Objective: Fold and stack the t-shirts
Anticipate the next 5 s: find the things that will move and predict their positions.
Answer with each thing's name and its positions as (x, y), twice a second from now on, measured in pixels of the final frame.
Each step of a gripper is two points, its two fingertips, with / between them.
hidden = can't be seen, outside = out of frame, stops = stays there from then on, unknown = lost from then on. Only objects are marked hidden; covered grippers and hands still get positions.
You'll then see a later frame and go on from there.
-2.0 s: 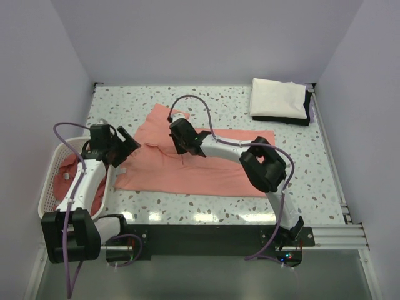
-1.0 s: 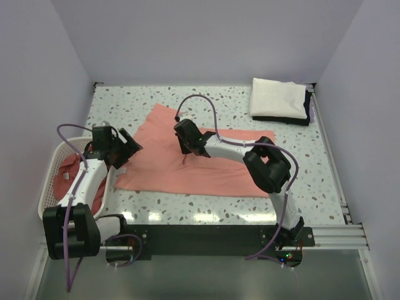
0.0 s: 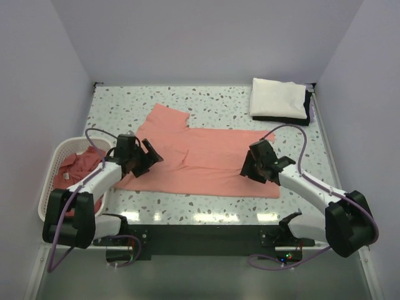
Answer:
robot's left gripper: (149, 169)/(162, 159) (152, 171)/(164, 161) (156, 179)/(169, 169) (150, 150)/(164, 139) (142, 104)/(156, 98) (151, 112)/(160, 111) (156, 112)/(156, 112) (156, 111)/(156, 111) (157, 105)/(157, 105) stops
robot's right gripper: (241, 173)/(252, 177) (244, 176)/(253, 182) (260, 186)/(269, 194) (255, 157)/(266, 164) (239, 132)/(248, 136) (237, 131)/(247, 135) (238, 133)/(248, 137) (258, 126)/(267, 131) (271, 131)/(278, 136) (272, 132)/(277, 135) (274, 134)/(274, 134)

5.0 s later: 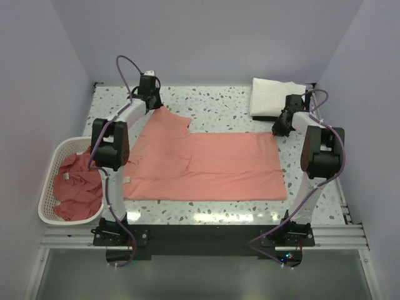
salmon pink t-shirt: (199, 163) (198, 158) (198, 153) (201, 155) (202, 161) (202, 164) stops
robot's left gripper: (158, 104)/(158, 104) (157, 96)/(157, 96) (154, 90)/(154, 90) (144, 108)/(144, 108) (137, 125)/(137, 125) (136, 140)/(136, 140) (133, 142)/(133, 142) (134, 152)/(134, 152) (134, 155)/(134, 155) (136, 158)/(136, 158) (140, 168)/(140, 168)
robot's right gripper: (274, 134)/(274, 134) (276, 131)/(276, 131) (281, 126)/(281, 126) (284, 129)/(284, 129) (284, 143)/(284, 143) (283, 150)/(283, 150) (284, 152)/(284, 152) (283, 158)/(283, 158) (282, 157)/(285, 160) (274, 153)/(277, 156) (263, 169)/(266, 171)

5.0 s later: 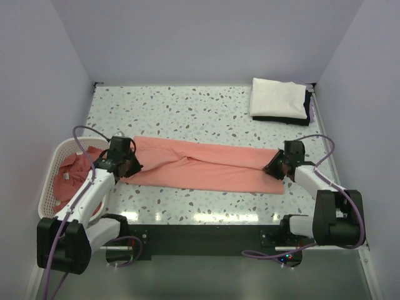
salmon pink t-shirt: (202, 166) (202, 166) (202, 166) (203, 166) (204, 166) (203, 162) (201, 156) (195, 152) stops
robot's left gripper: (140, 168)/(140, 168) (135, 176)/(144, 169) (158, 162)/(158, 162) (159, 170)/(159, 170) (160, 156)/(160, 156) (162, 159)/(162, 159) (165, 132)/(165, 132) (183, 110)/(184, 109) (187, 99)/(190, 98) (183, 131)/(185, 130) (175, 166)/(180, 165)
robot's right gripper: (263, 169)/(266, 171) (258, 162)/(262, 163) (245, 160)/(249, 161) (249, 167)/(252, 169) (251, 156)/(255, 157) (251, 157)/(256, 158) (238, 166)/(241, 168) (203, 178)/(207, 179) (210, 174)/(216, 174) (216, 186)/(221, 186) (220, 189)/(226, 189)

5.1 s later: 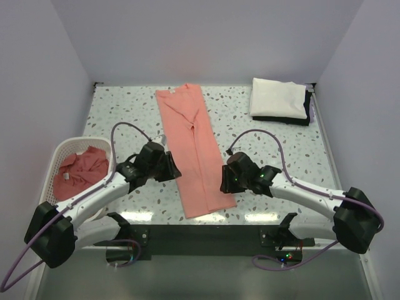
robot's left gripper: (175, 175)/(180, 174) (175, 195)/(180, 194) (179, 202)/(185, 202) (181, 207)/(186, 207) (184, 208)/(185, 208) (184, 209)/(184, 209) (181, 211)/(181, 211) (175, 215)/(175, 215) (174, 216)/(179, 215) (173, 222)/(177, 221) (175, 222)/(179, 221)
robot's right gripper: (221, 189)/(227, 189) (224, 195)/(232, 194) (226, 198)/(234, 197) (227, 201)/(235, 199) (229, 202)/(234, 201) (233, 202)/(233, 202) (234, 204)/(234, 204) (227, 213)/(229, 212) (227, 211)/(235, 210) (228, 213)/(233, 212) (226, 214)/(231, 214)

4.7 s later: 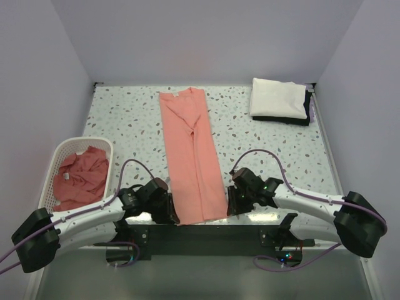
salmon pink t-shirt: (193, 157) (193, 157) (193, 157) (193, 157) (193, 156) (191, 145) (189, 135) (189, 130) stops
robot's left gripper: (174, 222)/(179, 221) (175, 221)/(180, 220) (174, 221)/(180, 220) (176, 221)/(178, 221) (180, 215)/(180, 215) (183, 177)/(183, 177) (177, 147)/(177, 147) (173, 135)/(173, 135) (169, 134)/(169, 134) (166, 132)/(171, 128) (166, 117)/(168, 116)
robot's right gripper: (227, 214)/(232, 214) (226, 215)/(230, 214) (226, 215)/(230, 214) (226, 215)/(228, 215) (224, 212)/(224, 212) (211, 172)/(211, 172) (202, 138)/(202, 138) (210, 125)/(210, 125) (206, 121)/(206, 121) (206, 121)/(211, 123) (208, 113)/(215, 116)

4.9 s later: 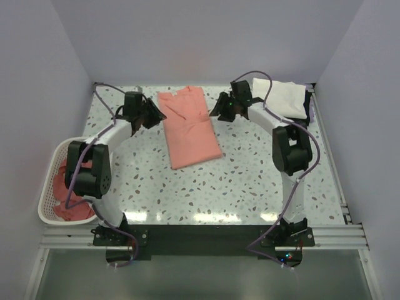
salmon pink t-shirt: (189, 127) (189, 127) (189, 127) (189, 127) (189, 127) (191, 133) (194, 144) (199, 159) stops
robot's left gripper: (160, 121)/(166, 117) (188, 122)/(188, 122) (189, 126)/(189, 126) (180, 126)/(180, 126) (174, 128)/(174, 128) (174, 129)/(175, 129) (178, 148)/(178, 148) (174, 165)/(174, 165) (175, 156)/(175, 156) stops
robot's right gripper: (210, 115)/(217, 119) (193, 118)/(196, 119) (198, 121)/(201, 122) (202, 120)/(205, 122) (202, 121)/(204, 123) (204, 125)/(206, 127) (210, 142)/(212, 144) (215, 158)/(218, 159) (218, 155)/(220, 157) (219, 153)/(222, 154) (221, 154)/(224, 155)

